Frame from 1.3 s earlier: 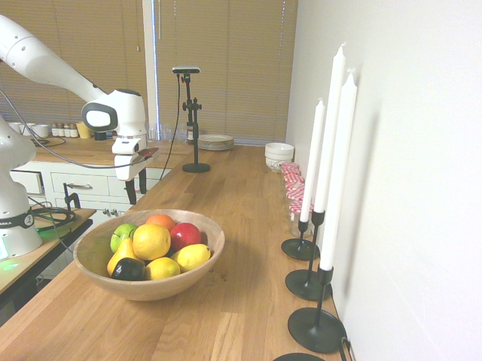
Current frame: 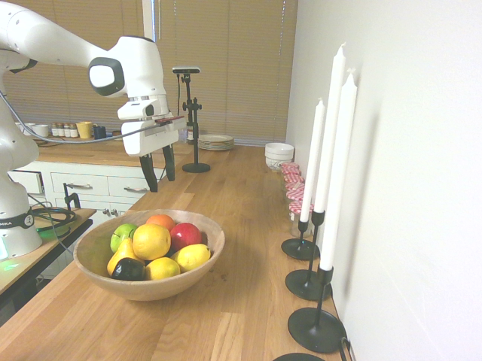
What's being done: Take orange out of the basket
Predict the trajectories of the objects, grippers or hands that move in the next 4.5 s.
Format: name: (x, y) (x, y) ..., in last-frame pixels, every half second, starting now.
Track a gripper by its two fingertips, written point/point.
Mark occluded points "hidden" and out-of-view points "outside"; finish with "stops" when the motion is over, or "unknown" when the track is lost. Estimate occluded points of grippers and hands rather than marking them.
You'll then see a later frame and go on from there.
orange: (160, 228) (160, 228) (152, 229) (148, 228) (154, 194) (171, 154) (184, 166) (189, 184) (191, 196) (192, 205)
green apple: (127, 240) (127, 240) (119, 241) (117, 242) (122, 243) stops
yellow apple: (151, 242) (151, 242) (158, 241) (162, 241) stops
robot gripper with black fingers: (154, 192)/(171, 180) (146, 225)/(166, 210) (143, 238)/(164, 222) (142, 244)/(163, 227) (152, 206)/(169, 191) (171, 161)/(182, 150) (185, 172)/(191, 161) (191, 192)/(195, 180) (192, 204)/(197, 192) (193, 214)/(199, 201)

